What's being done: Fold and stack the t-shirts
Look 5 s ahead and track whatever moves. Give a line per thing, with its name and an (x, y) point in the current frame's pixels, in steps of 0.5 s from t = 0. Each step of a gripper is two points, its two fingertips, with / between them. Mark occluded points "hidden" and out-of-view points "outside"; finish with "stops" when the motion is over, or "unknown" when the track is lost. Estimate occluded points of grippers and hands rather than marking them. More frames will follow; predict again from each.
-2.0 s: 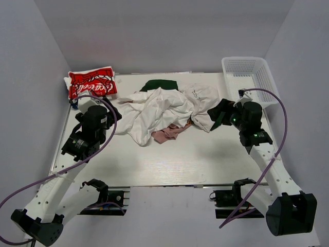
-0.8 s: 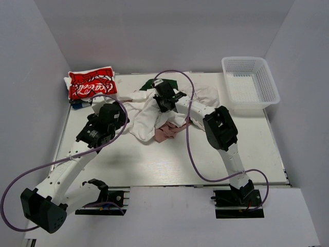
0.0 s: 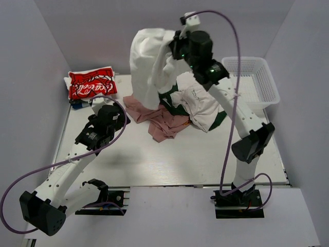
white t-shirt: (153, 64) (233, 42) (262, 68) (256, 91) stops
white t-shirt with dark green sleeves: (186, 102) (186, 102) (186, 102) (186, 102) (185, 101) (195, 81) (232, 47) (274, 60) (257, 76) (253, 78) (253, 78)
robot's left gripper: (109, 124)/(125, 115) (109, 124)/(126, 115) (113, 126)/(129, 119) (116, 128)/(133, 122) (114, 130)/(130, 124) (115, 132)/(131, 126) (114, 129)/(130, 122) (117, 127)/(133, 120) (121, 123)/(137, 117) (129, 120)/(137, 117) (135, 105)/(135, 105)
robot's right gripper: (171, 44)/(172, 43) (254, 11)/(256, 11) (262, 57)/(279, 60) (200, 73)/(216, 67) (190, 104)/(198, 101) (200, 64)/(200, 64) (256, 8)/(256, 8) (270, 42)/(279, 44) (214, 69)/(231, 69) (193, 98)/(207, 98) (194, 92)/(194, 92)

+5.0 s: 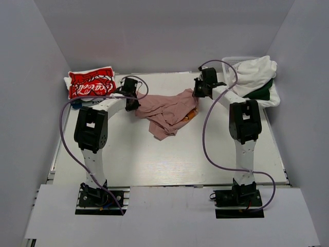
dusty pink t-shirt: (168, 112) (166, 71) (162, 114) (161, 113) (163, 114) (165, 116) (170, 118) (170, 118) (171, 111) stops
robot's left gripper: (135, 108)/(135, 108) (114, 41)/(114, 41) (99, 119)/(114, 110) (100, 127)/(114, 115) (103, 125)/(118, 114) (113, 128)/(127, 120) (113, 135)/(127, 127) (112, 134)/(127, 126) (112, 132)/(126, 124) (109, 149)/(120, 142) (118, 141)/(118, 141)
robot's right gripper: (194, 94)/(194, 94) (219, 39)/(219, 39) (202, 128)/(217, 126) (192, 130)/(206, 128) (175, 136)/(185, 134) (204, 137)/(205, 137) (212, 142)/(228, 146) (206, 145)/(208, 145) (202, 115)/(216, 117) (210, 137)/(225, 142) (212, 154)/(217, 157)

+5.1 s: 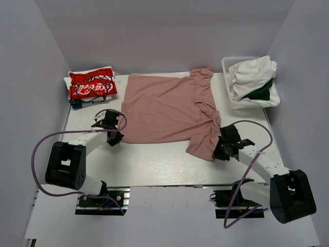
dusty pink t-shirt: (172, 110) (173, 114) (174, 117) (174, 119) (169, 123) (164, 126) stops
robot's left gripper: (119, 141)/(119, 141) (114, 144)/(114, 144) (109, 146)/(122, 134) (129, 126)/(141, 118) (118, 137)/(131, 128) (117, 129)/(130, 120) (124, 115)/(137, 107) (120, 115)/(132, 107) (117, 115)/(130, 108) (116, 117)/(129, 110) (114, 118)/(127, 112)
robot's right gripper: (213, 156)/(214, 156) (227, 145)/(227, 145) (222, 153)/(239, 162) (200, 114)/(216, 114) (193, 106)/(207, 103) (180, 109)/(193, 104) (185, 108)/(199, 104) (215, 102)/(229, 102) (199, 101)/(213, 99) (188, 123)/(202, 123) (210, 123)/(225, 127)

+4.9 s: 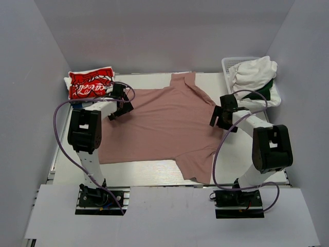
dusty pink t-shirt: (162, 127) (162, 128) (162, 128) (162, 128) (163, 127) (166, 125) (170, 118) stops
robot's left gripper: (114, 118)/(128, 111) (114, 119)/(128, 112) (115, 119)/(129, 113) (121, 110)/(135, 104) (124, 95)/(138, 89) (130, 93)/(142, 88) (133, 89)/(145, 84) (124, 104)/(138, 97) (103, 158)/(115, 145) (106, 157)/(111, 150) (110, 150)/(110, 150)
robot's right gripper: (213, 126)/(228, 130) (187, 101)/(201, 101) (181, 91)/(194, 91) (198, 75)/(211, 78) (177, 100)/(191, 100) (187, 100)/(200, 102) (197, 90)/(210, 93) (182, 97)/(197, 95) (200, 130)/(215, 133) (202, 151)/(218, 154) (200, 167)/(216, 169)

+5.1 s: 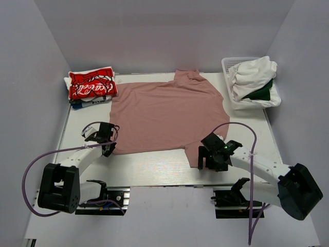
dusty pink t-shirt: (171, 118) (171, 118) (171, 122) (171, 122) (170, 115) (170, 112) (170, 112) (169, 117) (168, 137) stops
robot's left gripper: (110, 150)/(110, 150) (111, 152)/(111, 152) (112, 159)/(112, 159) (111, 144)/(111, 144) (107, 132)/(107, 132) (102, 125)/(112, 115) (110, 124)/(122, 114) (114, 134)/(126, 124) (106, 159)/(119, 146) (103, 125)/(114, 114) (107, 115)/(112, 111)
robot's right gripper: (200, 168)/(216, 170) (209, 171)/(209, 171) (207, 183)/(207, 183) (200, 150)/(200, 150) (203, 121)/(203, 121) (197, 107)/(210, 108) (199, 119)/(214, 121) (204, 135)/(219, 138) (201, 155)/(216, 158) (196, 112)/(212, 114) (198, 91)/(213, 93)

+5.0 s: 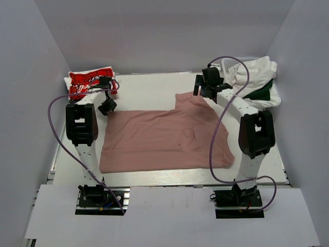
dusty pink t-shirt: (168, 137) (168, 137) (168, 137) (168, 137) (169, 134) (167, 139) (167, 145) (166, 147) stops
robot's left gripper: (106, 115)/(112, 110) (109, 114)/(109, 114) (109, 114)/(109, 114) (109, 113)/(109, 113) (107, 112)/(107, 112) (105, 118)/(105, 118) (102, 132)/(102, 132) (101, 136)/(101, 136) (90, 152)/(99, 136) (110, 137)/(122, 125) (114, 146)/(126, 135)
robot's right gripper: (198, 92)/(213, 94) (194, 84)/(207, 85) (194, 93)/(202, 93) (196, 92)/(196, 92) (190, 80)/(190, 80) (195, 101)/(195, 101) (205, 116)/(205, 116) (209, 132)/(209, 132) (203, 145)/(218, 147) (194, 141)/(207, 143) (198, 142)/(212, 147)

